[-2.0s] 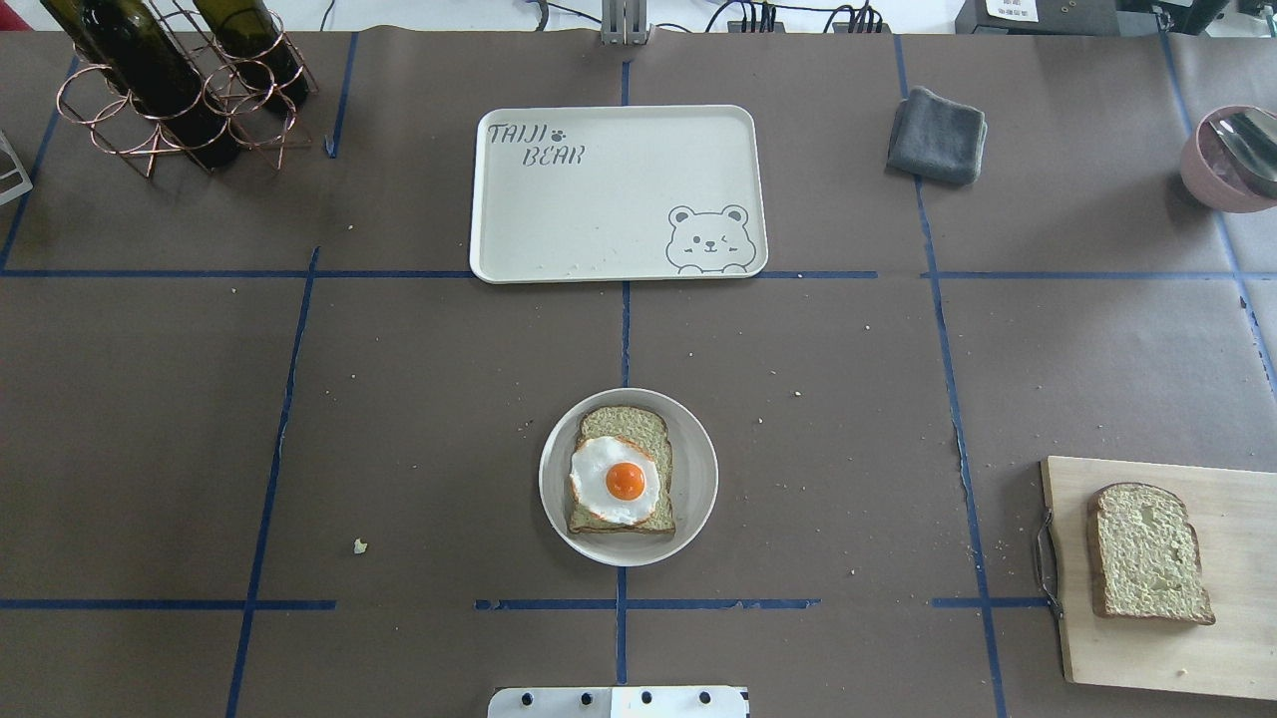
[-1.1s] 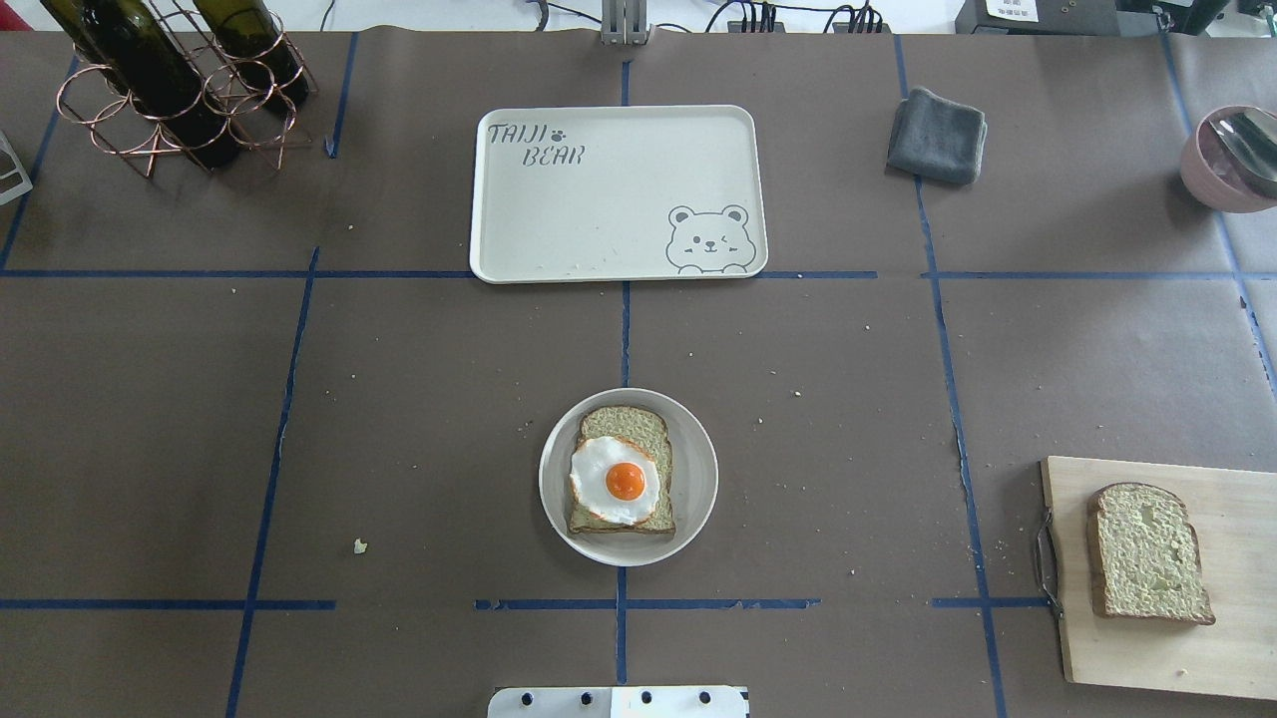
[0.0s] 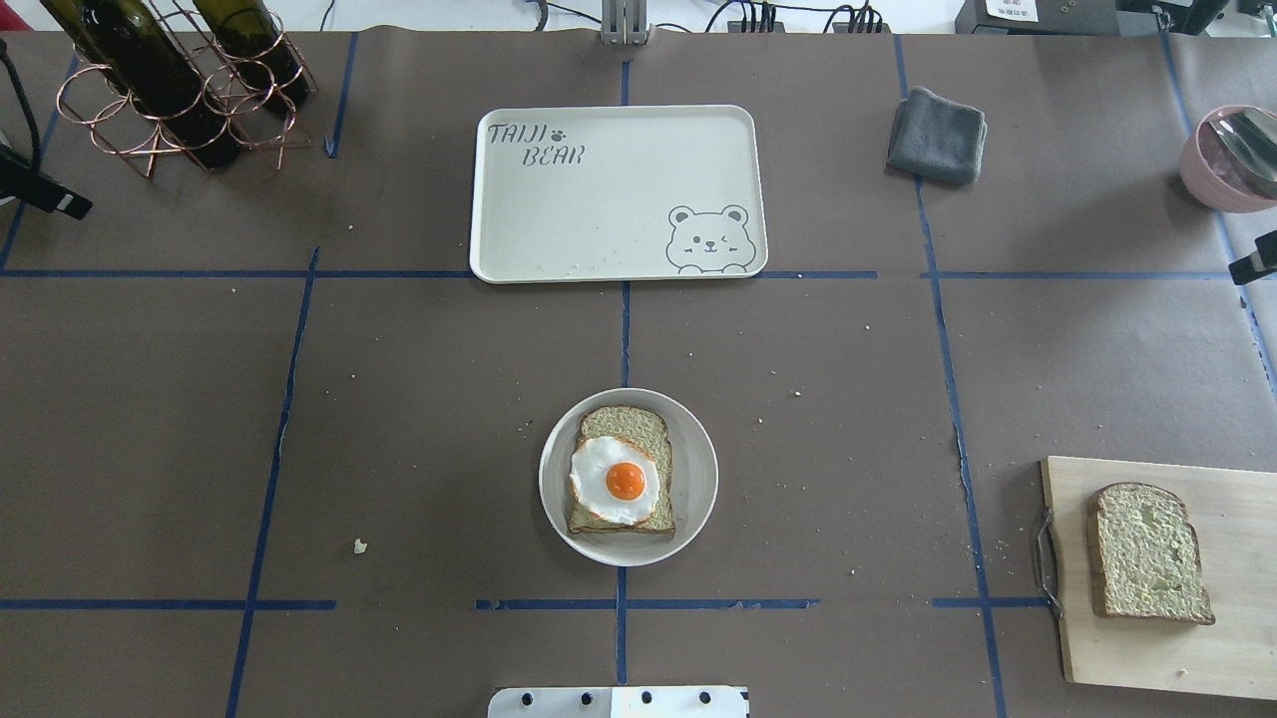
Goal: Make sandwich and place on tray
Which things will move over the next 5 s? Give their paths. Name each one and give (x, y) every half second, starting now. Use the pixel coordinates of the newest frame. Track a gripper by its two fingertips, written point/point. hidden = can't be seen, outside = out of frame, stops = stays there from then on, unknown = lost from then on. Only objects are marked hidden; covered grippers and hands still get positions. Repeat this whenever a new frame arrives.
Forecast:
robot's left gripper: (27, 175)/(80, 213) (151, 217)/(211, 232) (238, 252)/(303, 257) (258, 261)/(323, 264) stops
robot's right gripper: (1237, 277)/outside (1176, 351)/(1249, 354) (1157, 462)/(1230, 466) (1169, 538)/(1243, 542) (1173, 559)/(1245, 561) (1159, 562)/(1220, 564) (1164, 563)/(1206, 564) (1166, 564)/(1207, 566) (1176, 568)/(1213, 569) (1178, 569)/(1213, 570) (1191, 569)/(1200, 570)

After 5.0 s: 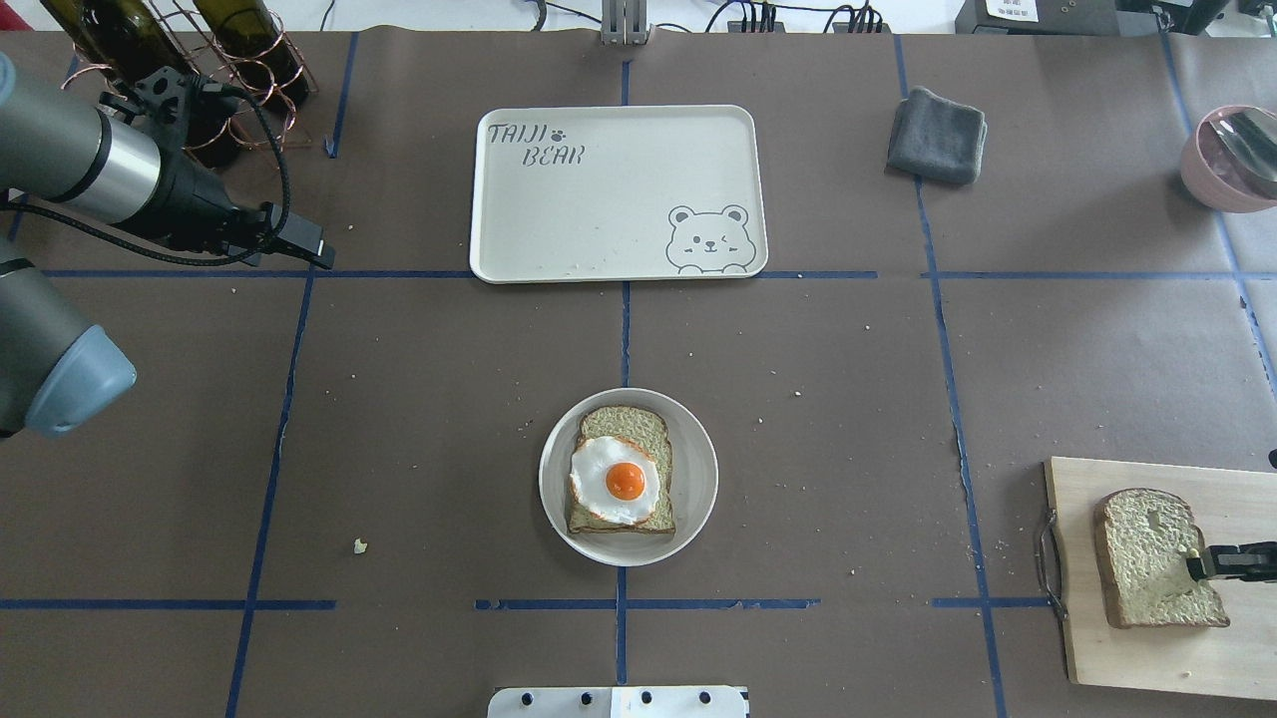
plain bread slice: (1159, 560) (1133, 540) (1108, 519) (1062, 483) (896, 359) (695, 377) (618, 446) (615, 461) stops
robot's left gripper: (261, 260)/(326, 263) (260, 256)/(326, 259) (260, 256)/(326, 259) (260, 256)/(326, 259) (260, 257)/(326, 260) (259, 259)/(325, 261) (256, 259)/(322, 261) (257, 260)/(323, 262) (266, 260)/(332, 262) (364, 312)/(432, 308) (462, 397)/(528, 389)
robot's right gripper: (1191, 569)/(1200, 570) (1178, 562)/(1184, 563) (1146, 535)/(1151, 535) (1113, 472)/(1117, 473) (939, 363)/(943, 364) (730, 376)/(735, 377) (650, 452)/(655, 453) (652, 466)/(657, 467) (645, 437)/(698, 447) (707, 349)/(783, 371) (827, 309)/(909, 308)

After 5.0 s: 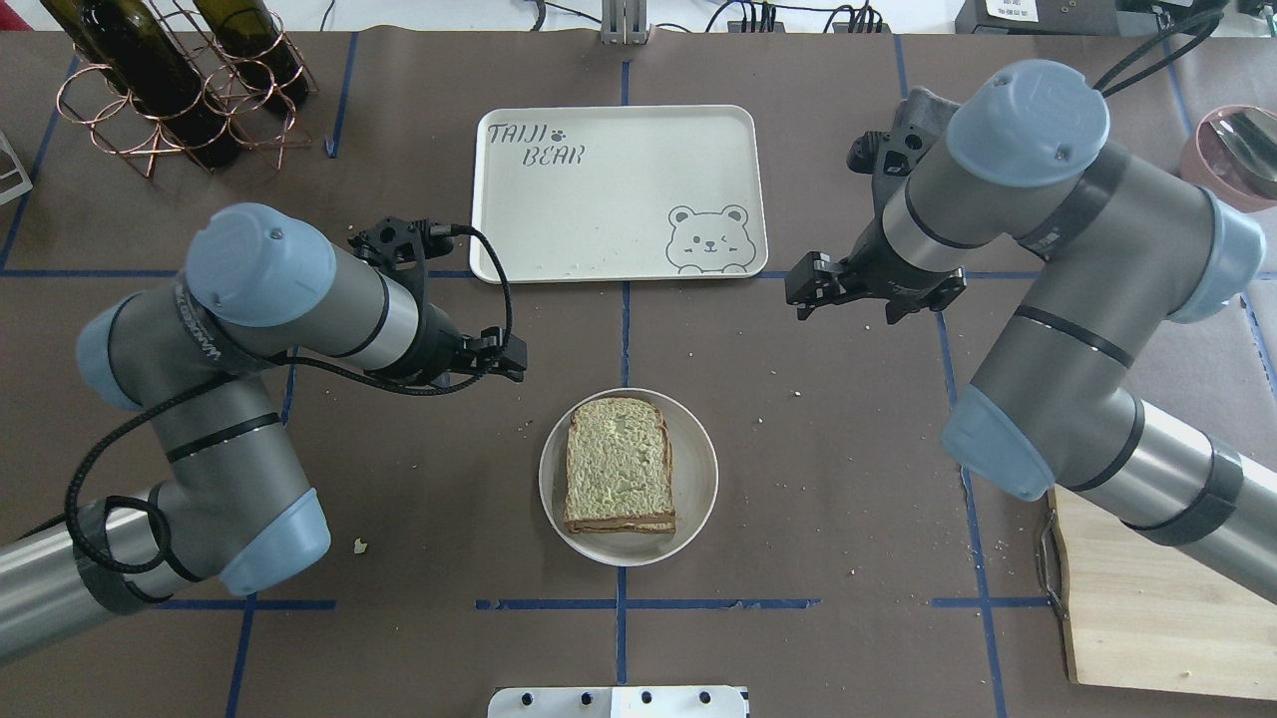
plain bread slice: (619, 463) (619, 463) (619, 463) (627, 461) (631, 425) (633, 383) (632, 341) (632, 217) (625, 165) (613, 162) (615, 152)
round white plate: (629, 477) (629, 477) (629, 477) (634, 477) (638, 442) (642, 402) (641, 361) (640, 235) (634, 180) (619, 174) (619, 175)
bread slice with egg topping: (623, 473) (623, 473) (623, 473) (628, 473) (631, 438) (634, 398) (635, 359) (640, 241) (632, 187) (619, 182) (620, 185)
fried egg: hidden hidden hidden hidden hidden hidden (629, 367) (636, 241) (629, 185) (617, 179) (617, 179)
robot's left gripper: (462, 397)/(528, 389) (508, 464)/(557, 460) (525, 481)/(556, 479) (541, 489)/(565, 488) (554, 489)/(557, 489) (566, 446)/(569, 446) (550, 371)/(553, 370) (570, 278)/(573, 275) (572, 223)/(574, 220) (565, 219)/(569, 215) (524, 240)/(558, 204)
robot's right gripper: (827, 309)/(909, 308) (932, 286)/(1013, 277) (974, 277)/(1054, 268) (1010, 270)/(1090, 262) (1034, 265)/(1114, 256) (1071, 259)/(1151, 248) (1190, 274)/(1268, 254) outside outside stops

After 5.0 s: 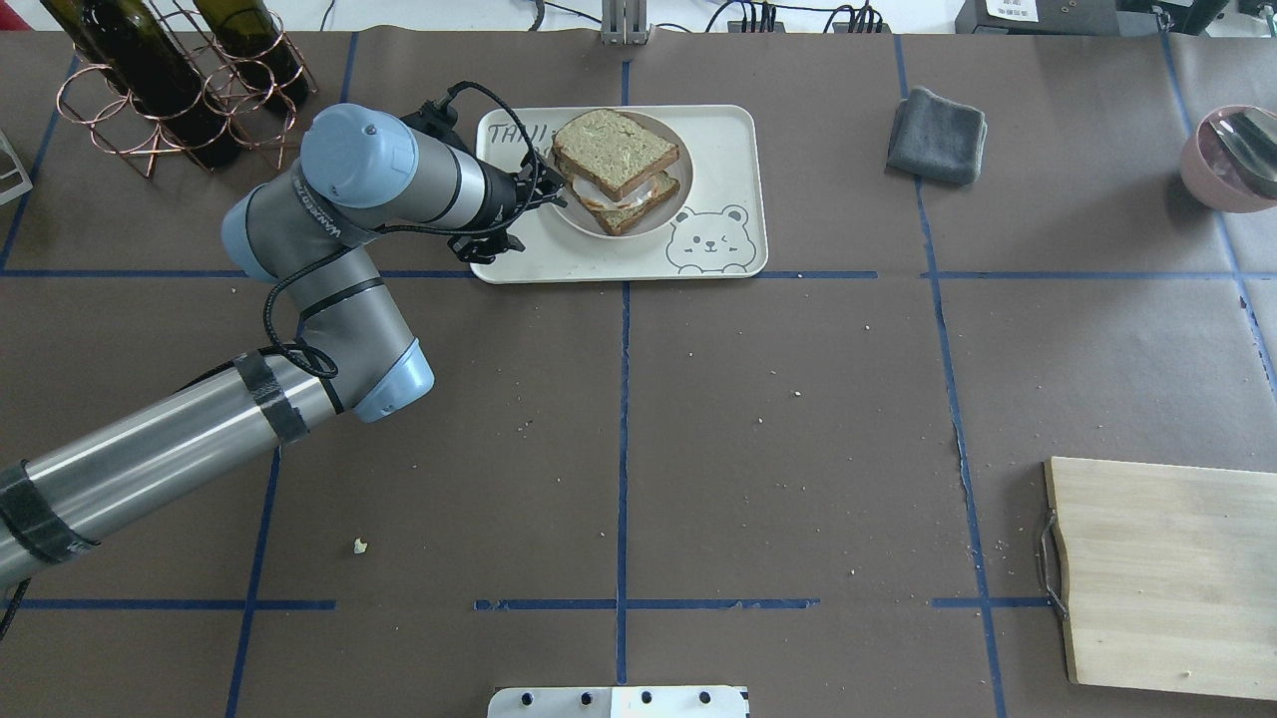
robot's left gripper: (524, 240)/(558, 204) (427, 239)/(491, 207) (269, 190)/(348, 197) (144, 155)/(223, 187) (91, 158)/(171, 189) outside outside outside outside stops

